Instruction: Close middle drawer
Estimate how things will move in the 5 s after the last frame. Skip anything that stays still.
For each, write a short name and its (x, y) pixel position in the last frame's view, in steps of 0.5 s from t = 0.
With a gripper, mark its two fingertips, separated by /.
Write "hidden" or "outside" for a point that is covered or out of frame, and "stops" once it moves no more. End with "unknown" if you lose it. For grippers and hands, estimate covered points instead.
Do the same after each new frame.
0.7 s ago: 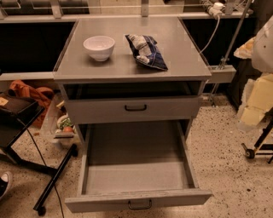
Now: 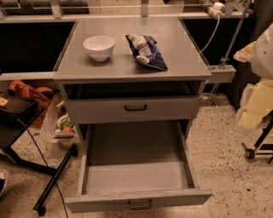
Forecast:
grey wooden drawer: (137, 168) (137, 168) (137, 168) (137, 168) (137, 168) (137, 168) (137, 168) (137, 168) (137, 166) (137, 164) (136, 160)
robot gripper: (235, 57)/(240, 131) (212, 95)/(212, 161) (190, 132)/(185, 192) (173, 162)/(162, 213) (171, 166)/(158, 214) (175, 177)/(164, 213) (176, 190)/(170, 210) (174, 200)/(174, 206) (172, 198)/(172, 204) (169, 195)/(170, 199) (167, 184)/(167, 189)

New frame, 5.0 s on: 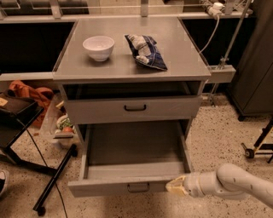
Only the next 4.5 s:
grey wooden drawer: (136, 160) (136, 150) (135, 141) (135, 140) (135, 140) (135, 138) (134, 137) stops
robot gripper: (167, 184)/(167, 189) (167, 169)/(162, 186) (166, 153)/(157, 184) (166, 152)/(157, 181) (165, 149)/(157, 172) (166, 144)/(159, 169) (167, 139)/(160, 166) (171, 134)/(163, 163) (184, 134)/(176, 165) (194, 136)/(187, 168)

